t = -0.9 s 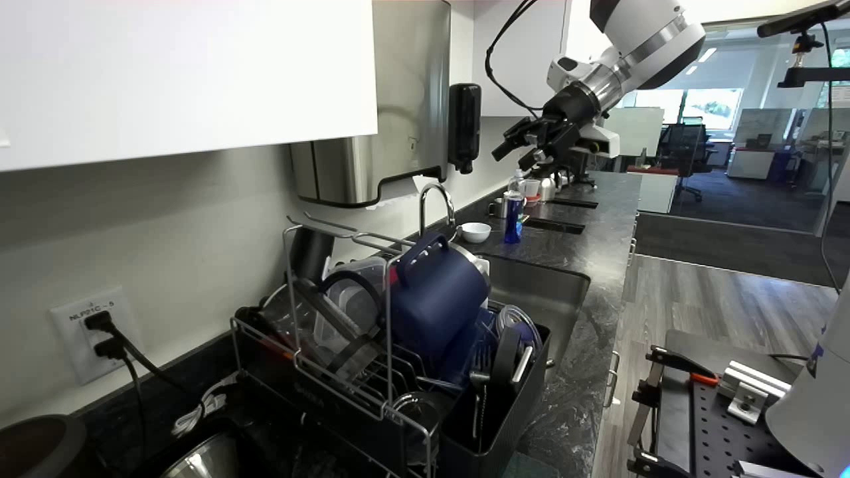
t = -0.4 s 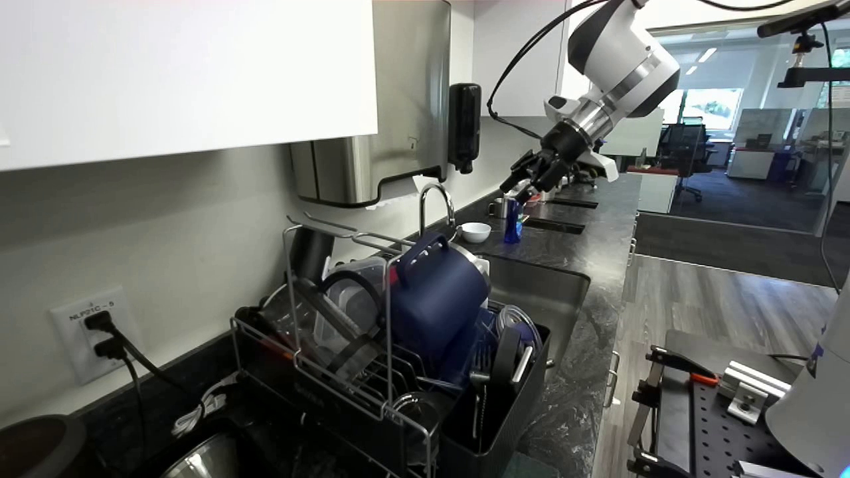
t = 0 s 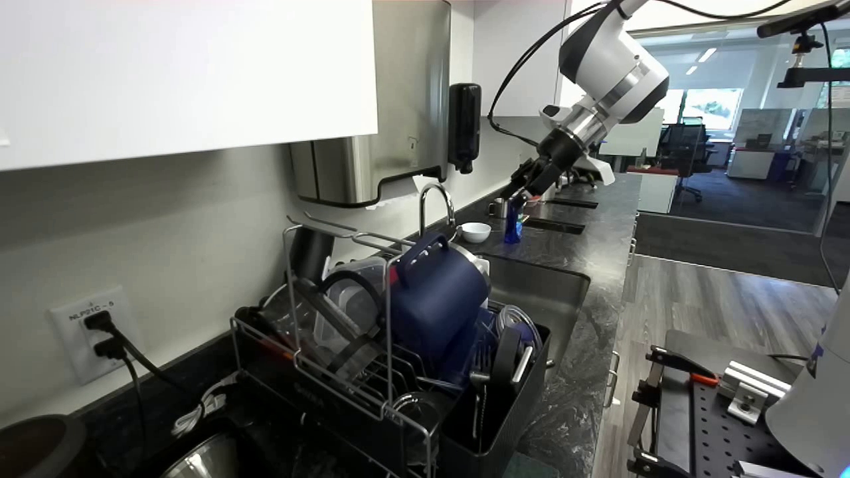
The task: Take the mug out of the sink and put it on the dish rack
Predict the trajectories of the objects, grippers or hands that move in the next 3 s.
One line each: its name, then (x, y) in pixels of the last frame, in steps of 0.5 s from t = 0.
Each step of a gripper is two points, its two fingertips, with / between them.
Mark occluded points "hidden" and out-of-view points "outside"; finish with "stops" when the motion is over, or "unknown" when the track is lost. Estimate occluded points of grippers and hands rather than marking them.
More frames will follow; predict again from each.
gripper: (504, 199)/(515, 208) (504, 203)/(510, 210) (518, 222)/(520, 229) (530, 223)/(531, 232) (538, 225)/(538, 235) (551, 228)/(551, 240) (552, 231)/(553, 244)

